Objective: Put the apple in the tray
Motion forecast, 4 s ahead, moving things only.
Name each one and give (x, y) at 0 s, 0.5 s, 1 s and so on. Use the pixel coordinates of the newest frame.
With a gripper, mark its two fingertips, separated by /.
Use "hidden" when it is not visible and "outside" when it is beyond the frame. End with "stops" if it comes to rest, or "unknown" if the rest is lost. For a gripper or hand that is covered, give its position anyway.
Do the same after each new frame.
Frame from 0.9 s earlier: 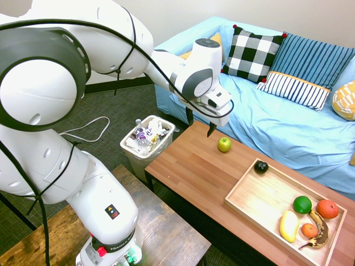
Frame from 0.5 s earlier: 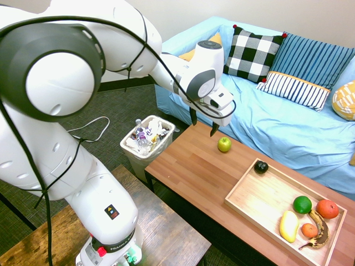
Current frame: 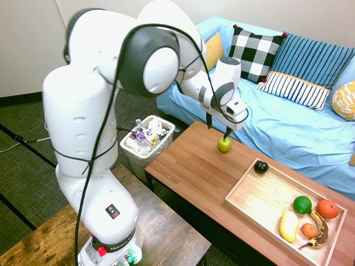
green apple: (224, 145) (224, 145) (224, 145) (224, 144) (232, 141) (261, 152) (269, 183) (266, 195) (265, 197)
gripper: (226, 137)/(213, 127) (233, 140)/(221, 131) (229, 146)/(218, 138) (230, 149)/(219, 140) (236, 142)/(227, 135) (268, 161)/(258, 150) (274, 192)/(265, 179) (269, 203)/(260, 190) (267, 204)/(259, 191)

